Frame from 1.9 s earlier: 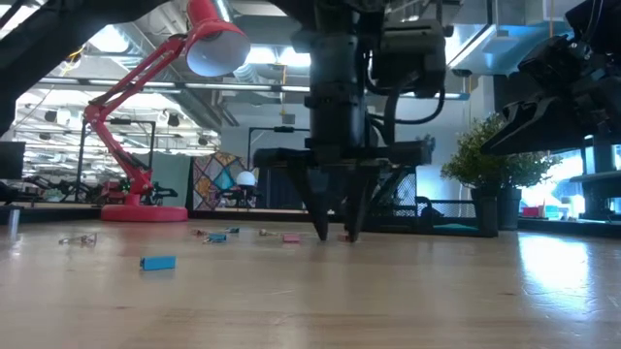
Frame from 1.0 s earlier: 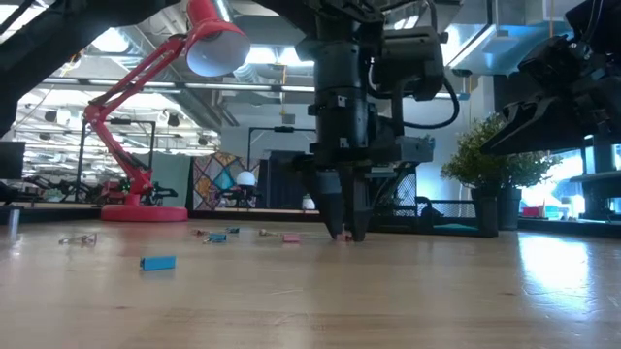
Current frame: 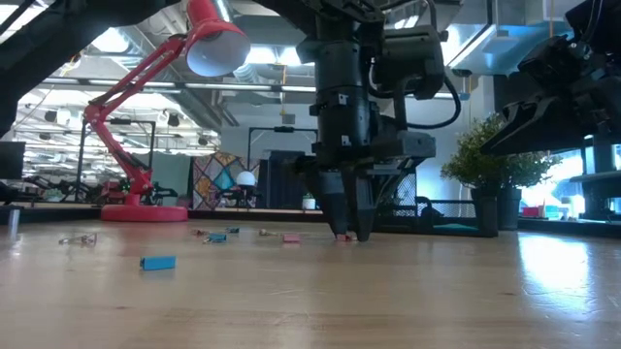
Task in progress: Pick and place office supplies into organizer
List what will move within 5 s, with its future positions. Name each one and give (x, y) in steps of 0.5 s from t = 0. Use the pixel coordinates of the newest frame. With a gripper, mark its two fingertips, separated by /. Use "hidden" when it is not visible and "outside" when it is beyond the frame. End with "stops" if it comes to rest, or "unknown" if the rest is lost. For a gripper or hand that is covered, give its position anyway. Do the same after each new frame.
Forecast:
pink binder clip: (344, 238) (344, 238) (345, 238) (346, 238) (363, 219) (375, 200) (371, 206) hidden hidden hidden hidden
robot's left gripper: (341, 238)/(360, 240) (331, 237)/(350, 240) (337, 237)/(349, 239) (342, 236)/(349, 238) (359, 218)/(365, 218) (375, 191)/(381, 192) (364, 203)/(369, 204) (362, 203)/(371, 206) (350, 176)/(357, 178) (334, 175)/(318, 177) (321, 177)/(307, 176)

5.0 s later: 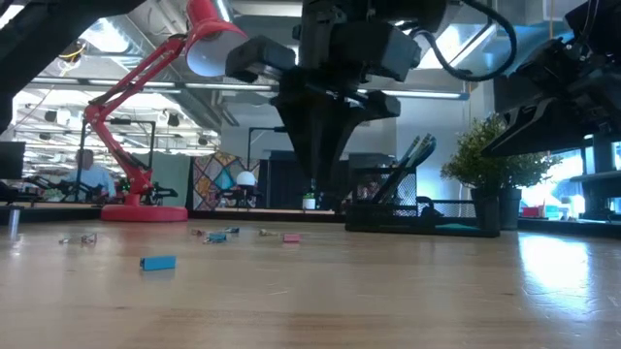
robot's left gripper: (321, 177)/(307, 176) (340, 177)/(328, 175) (374, 176)/(360, 175) (332, 178)/(313, 175) (332, 204)/(315, 201) (293, 194)/(277, 191) (229, 184)/(216, 181) (209, 186)/(195, 186) (260, 180)/(232, 186) (292, 190)/(262, 197) (308, 211)/(279, 216)
robot's right gripper: (495, 149)/(485, 151) (492, 144)/(480, 142) (492, 145)/(480, 142) (485, 137)/(475, 134) (482, 132)/(472, 129) (466, 125)/(462, 123) (463, 120)/(459, 120) (454, 86)/(453, 90) (454, 85)/(453, 90) (454, 85)/(453, 91) (455, 94)/(453, 100)

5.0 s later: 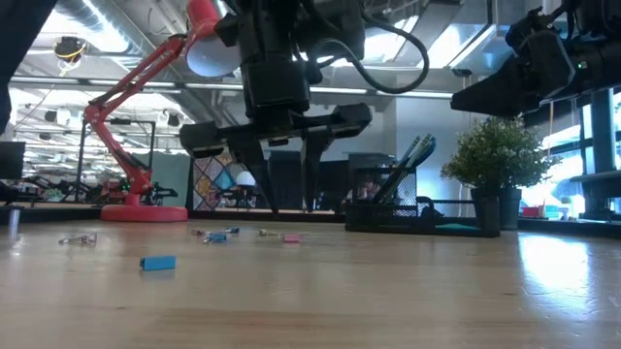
robot's left gripper: (308, 211)/(279, 216) (299, 233)/(270, 237) (304, 233)/(276, 237) (297, 242)/(269, 245) (290, 246)/(263, 248) (285, 247)/(267, 248) (288, 247)/(272, 248) (290, 234)/(280, 235) (286, 232)/(284, 232) (286, 231)/(285, 231) (290, 230)/(281, 231)

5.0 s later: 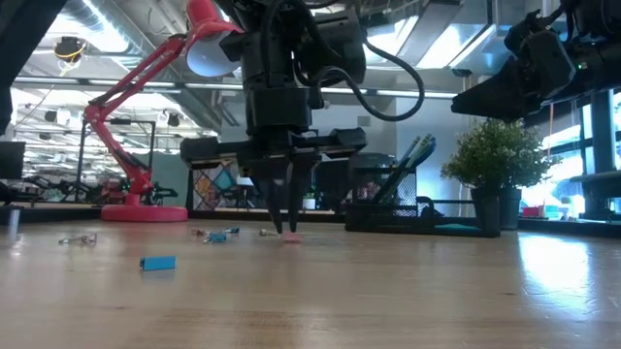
pink binder clip: (291, 238) (292, 238) (293, 238) (292, 238) (289, 238) (329, 217) (369, 196) hidden hidden hidden hidden
robot's left gripper: (290, 230)/(281, 231) (299, 233)/(281, 235) (304, 238)/(282, 241) (294, 249)/(273, 252) (288, 253)/(274, 254) (321, 218)/(311, 220) (393, 176)/(391, 180) (383, 203)/(382, 208) (375, 204)/(372, 211) (334, 178)/(326, 182) (270, 197)/(252, 195)
robot's right gripper: (455, 96)/(454, 103) (455, 98)/(454, 105) (456, 102)/(454, 109) (456, 105)/(455, 111) (456, 105)/(455, 111) (456, 105)/(455, 111) (456, 106)/(455, 112) (457, 106)/(455, 112) (457, 107)/(455, 112) (457, 109)/(456, 115) (458, 113)/(457, 118)

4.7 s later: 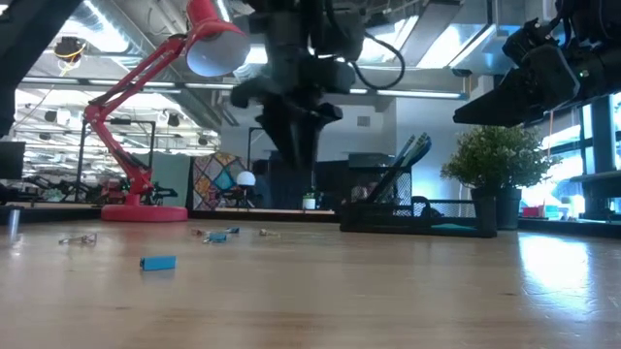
yellow binder clip: (268, 233) (268, 233) (268, 233) (268, 233) (268, 233) (268, 233) (269, 233) (309, 212) (358, 196) hidden hidden
robot's left gripper: (308, 169)/(295, 168) (285, 207)/(270, 208) (278, 215)/(265, 217) (267, 233)/(256, 235) (264, 239)/(254, 242) (261, 244)/(255, 245) (263, 244)/(259, 245) (310, 212)/(307, 214) (358, 185)/(358, 188) (360, 196)/(360, 199) (348, 195)/(347, 200)

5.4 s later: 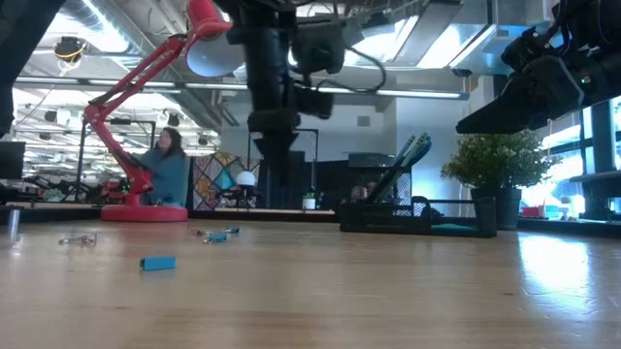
blue binder clip: (232, 230) (232, 230) (232, 230) (232, 230) (232, 230) (232, 230) (232, 230) (233, 230) (307, 201) (366, 178) hidden
robot's left gripper: (284, 184)/(284, 187) (251, 191)/(259, 193) (228, 213)/(238, 215) (231, 213)/(242, 215) (232, 213)/(243, 215) (224, 234)/(234, 238) (227, 236)/(236, 240) (233, 237)/(237, 238) (306, 203)/(308, 204) (367, 185)/(370, 185) (358, 201)/(364, 203)

